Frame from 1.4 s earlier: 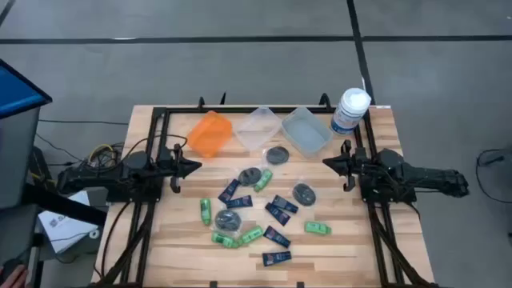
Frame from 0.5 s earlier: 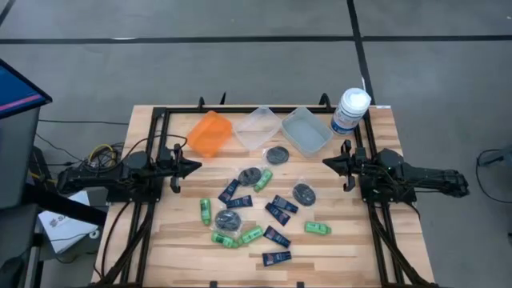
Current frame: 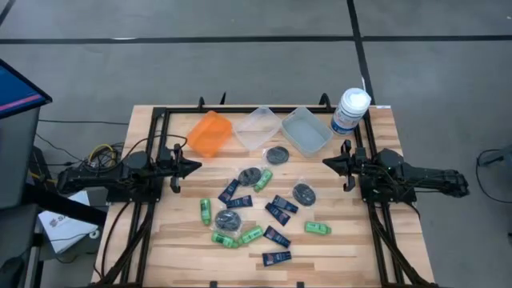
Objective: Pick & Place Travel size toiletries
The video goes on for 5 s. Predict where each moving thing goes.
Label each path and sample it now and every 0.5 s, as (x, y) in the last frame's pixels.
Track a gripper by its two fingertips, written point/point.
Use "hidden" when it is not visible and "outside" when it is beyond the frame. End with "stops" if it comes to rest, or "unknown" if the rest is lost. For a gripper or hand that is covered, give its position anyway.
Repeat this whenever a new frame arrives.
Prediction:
robot's left gripper: (202, 164)/(202, 165) (202, 164)/(202, 165) (201, 164)/(201, 164) (196, 157)/(196, 157) (176, 142)/(176, 142) (213, 156)/(213, 156) (231, 201)/(231, 201) (232, 176)/(232, 176) (232, 157)/(235, 164) (241, 154)/(245, 162) (251, 152)/(254, 161)

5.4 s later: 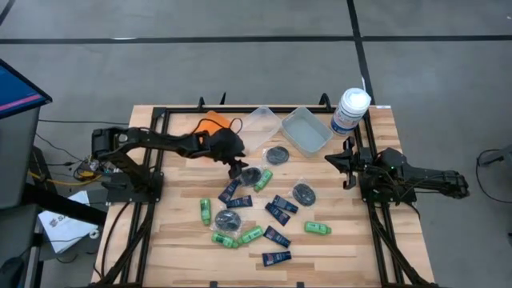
plastic-wrapped black disc: (250, 177) (250, 177) (250, 177) (250, 178) (251, 180) (253, 173) (255, 164) (234, 143) (212, 123) (211, 131) (210, 138)
robot's left gripper: (245, 158)/(247, 166) (241, 162)/(243, 170) (240, 162)/(242, 171) (241, 163)/(243, 172) (242, 169)/(243, 177) (242, 173)/(242, 174) (245, 163)/(245, 163) (221, 129)/(221, 129) (203, 125)/(203, 125) (199, 126)/(201, 127) (207, 128)/(215, 137)

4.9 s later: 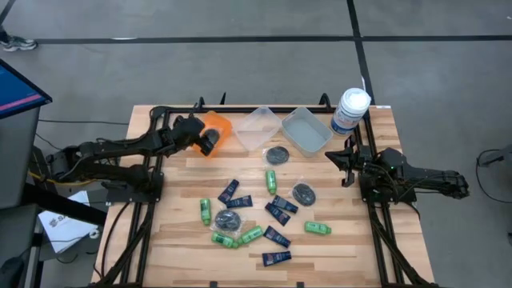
robot's left gripper: (203, 127)/(211, 134) (217, 152)/(222, 162) (212, 187)/(216, 197) (214, 196)/(218, 207) (219, 199)/(223, 209) (218, 198)/(222, 208) (219, 200)/(223, 210) (219, 203)/(223, 213) (222, 209)/(223, 213) (222, 212)/(222, 212) (225, 206)/(225, 206)

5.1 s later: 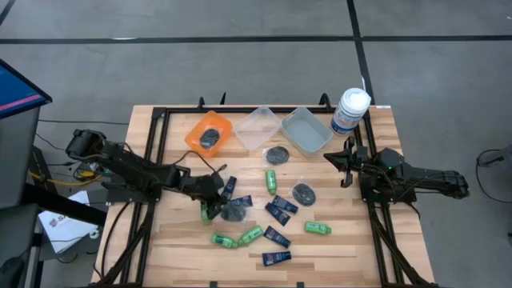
plastic-wrapped black disc: (233, 211) (229, 166) (221, 131) (210, 124) (208, 133) (208, 139) stops
robot's left gripper: (227, 202)/(227, 202) (225, 161)/(225, 161) (209, 123)/(209, 123) (202, 125)/(202, 125) (200, 130)/(201, 130) (200, 130)/(209, 134) (203, 124)/(213, 129) (205, 124)/(214, 129) stops
robot's right gripper: (324, 154)/(324, 154) (324, 152)/(324, 152) (324, 152)/(324, 152) (324, 152)/(324, 152) (325, 151)/(325, 151) (328, 146)/(329, 141) (315, 154)/(318, 148) (305, 177)/(308, 171) (305, 185)/(310, 176) (306, 183)/(309, 179) (305, 181)/(305, 181)

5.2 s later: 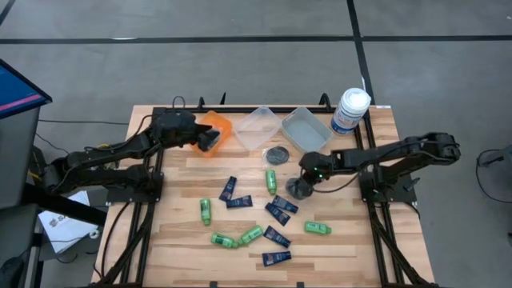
plastic-wrapped black disc: (298, 189) (280, 163) (272, 142) (272, 142) (272, 142) (272, 142) (269, 139) (252, 127) (235, 128) (219, 128) (213, 129)
robot's left gripper: (212, 127)/(219, 133) (222, 132)/(225, 137) (236, 133)/(238, 136) (257, 133)/(258, 137) (266, 140)/(268, 143) (267, 140)/(268, 141) (267, 139)/(267, 140) (239, 120)/(239, 120) (211, 122)/(211, 122) (208, 127)/(208, 128) (210, 124)/(211, 124)
robot's right gripper: (298, 178)/(298, 178) (282, 151)/(282, 151) (277, 132)/(277, 132) (277, 132)/(277, 132) (277, 132)/(277, 132) (277, 132)/(277, 132) (277, 132)/(281, 126) (290, 121)/(295, 111) (287, 125)/(291, 118) stops

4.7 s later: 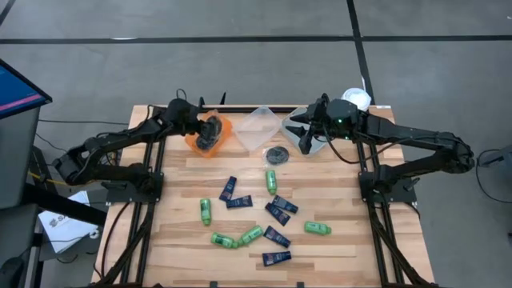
plastic-wrapped black disc: (278, 155) (278, 155) (278, 155) (278, 155) (278, 155) (278, 155) (278, 155) (279, 156) (279, 155) (268, 151) (255, 147)
robot's left gripper: (209, 125)/(211, 125) (210, 125)/(211, 125) (212, 128)/(213, 128) (208, 121)/(216, 125) (207, 118)/(214, 121) (202, 112)/(207, 116) (202, 113)/(208, 116) (203, 113)/(208, 116) (203, 113)/(208, 116) (204, 115)/(209, 119) (216, 131)/(216, 141)
robot's right gripper: (286, 127)/(290, 119) (286, 126)/(290, 119) (286, 127)/(290, 119) (284, 129)/(290, 117) (278, 144)/(284, 133) (274, 159)/(278, 148) (263, 166)/(269, 155) (266, 168)/(272, 157) (271, 164)/(272, 162) (260, 158)/(260, 158) (250, 152)/(250, 152)

